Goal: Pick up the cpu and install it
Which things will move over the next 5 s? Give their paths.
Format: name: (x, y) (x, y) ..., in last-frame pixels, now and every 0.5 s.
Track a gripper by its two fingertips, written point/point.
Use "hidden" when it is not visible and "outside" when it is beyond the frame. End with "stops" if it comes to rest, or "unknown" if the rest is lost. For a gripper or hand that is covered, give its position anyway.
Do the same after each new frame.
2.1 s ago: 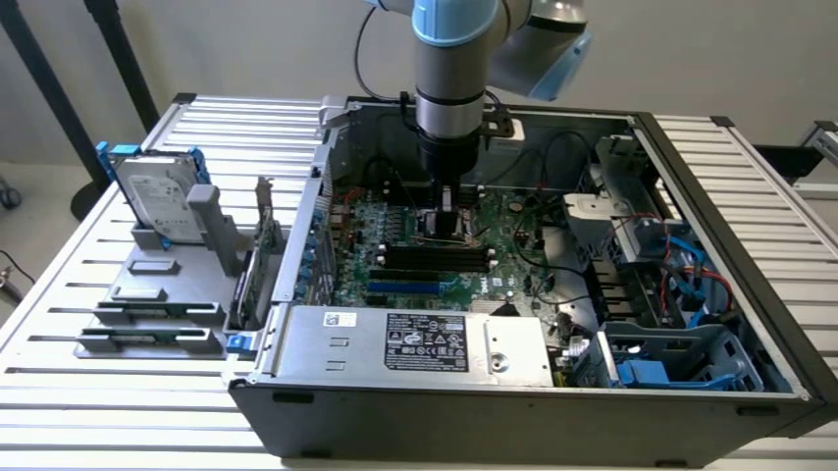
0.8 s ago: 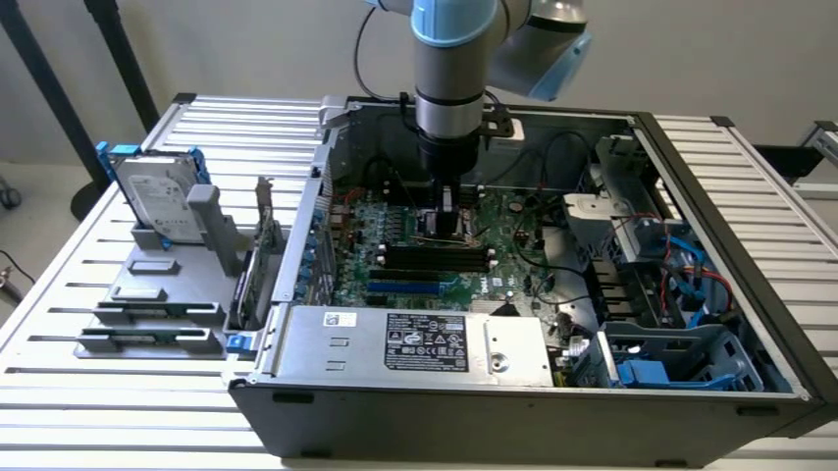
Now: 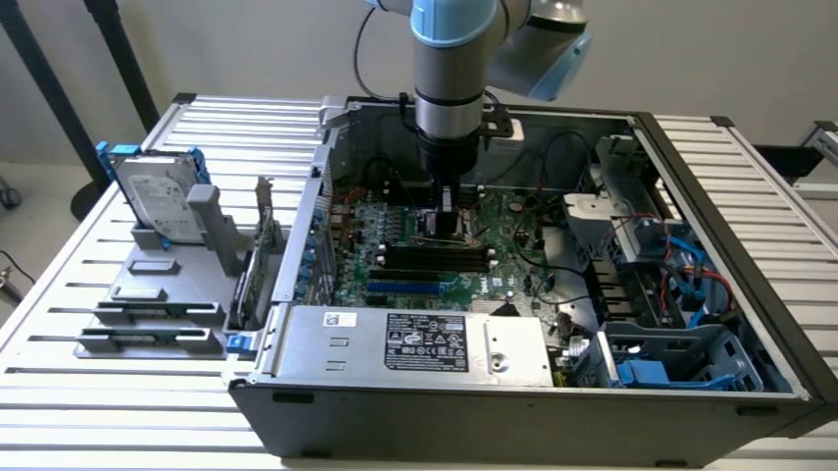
gripper: (444, 238)/(444, 215) (444, 240)/(443, 213) (444, 239)/(443, 213) (444, 236)/(443, 210) (442, 231)/(441, 205) (433, 224)/(433, 206) (424, 217)/(424, 210) (419, 212)/(419, 211) stops

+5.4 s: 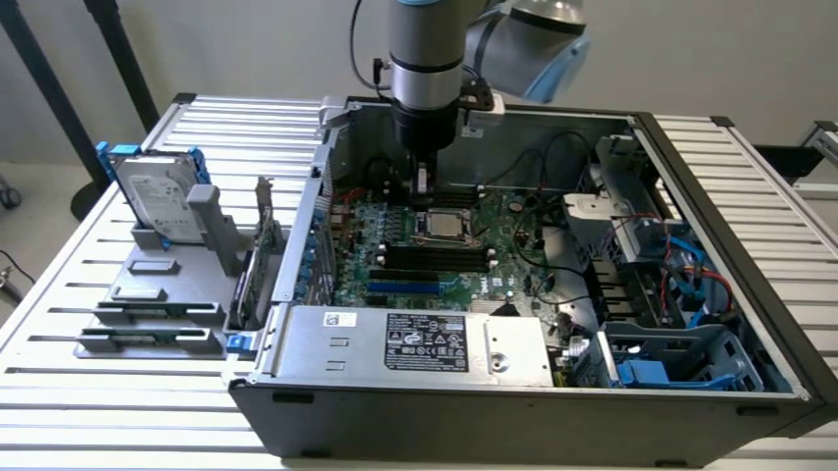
gripper: (421, 209)/(421, 209) (429, 201)/(429, 201) (443, 199)/(443, 199) (459, 199)/(459, 199) (476, 199)/(476, 199) (492, 199)/(492, 199) (509, 199)/(509, 198) (521, 199)/(521, 199) (521, 203)/(521, 203) (519, 206)/(518, 206) (514, 206)/(514, 206)

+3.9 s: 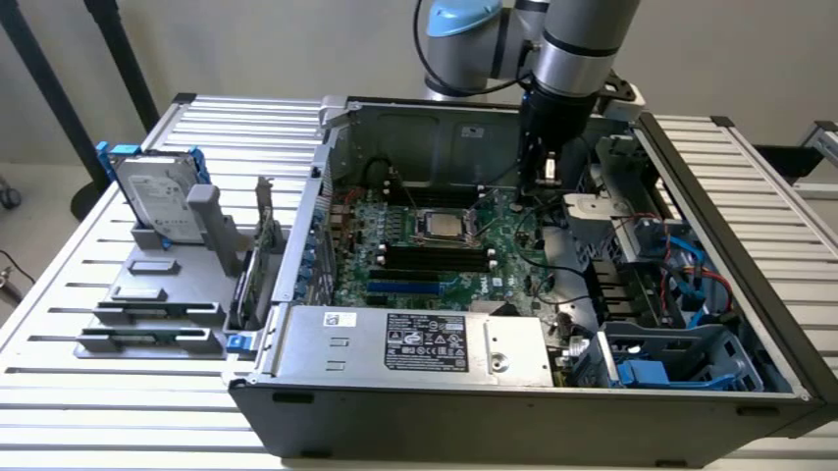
metal CPU socket load plate: (478, 213) (478, 213) (478, 213) (478, 213) (478, 213) (477, 212) (473, 209) (460, 213) (445, 222) stops
gripper: (521, 203)/(521, 202) (519, 206)/(519, 206) (515, 206)/(515, 206) (511, 206)/(511, 206) (504, 205)/(504, 205) (499, 203)/(499, 203) (490, 202)/(490, 202) (479, 201)/(479, 201) (468, 201)/(468, 200) (460, 200)/(460, 200) (455, 201)/(455, 201)

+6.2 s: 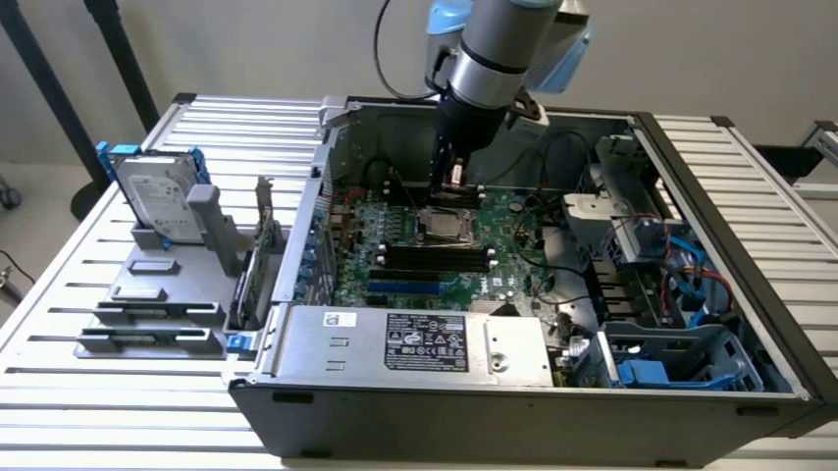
gripper: (431, 204)/(431, 203) (424, 205)/(424, 205) (423, 208)/(423, 207) (423, 211)/(423, 211) (422, 213)/(422, 213) (421, 215)/(421, 215) (420, 217)/(420, 217) stops

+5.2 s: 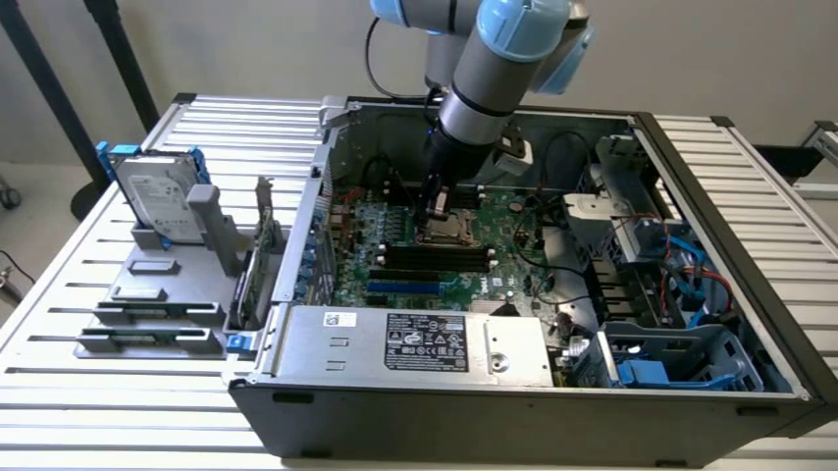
gripper: (420, 222)/(420, 222) (420, 223)/(420, 223) (419, 220)/(419, 219) (414, 217)/(414, 216) (404, 215)/(404, 214) (403, 214)/(403, 214) (403, 214)/(403, 214) (403, 214)/(403, 214) (401, 214)/(401, 214) (393, 214)/(393, 213) (390, 213)/(390, 212)

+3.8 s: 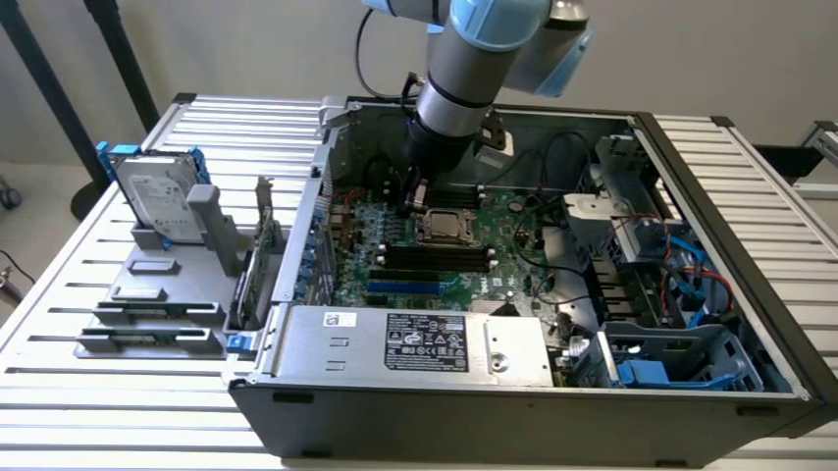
gripper: (402, 214)/(402, 214) (396, 214)/(396, 213) (391, 213)/(391, 213) (391, 210)/(391, 210) (391, 205)/(391, 204) (391, 201)/(391, 200) (390, 198)/(391, 198) (390, 192)/(390, 192) stops

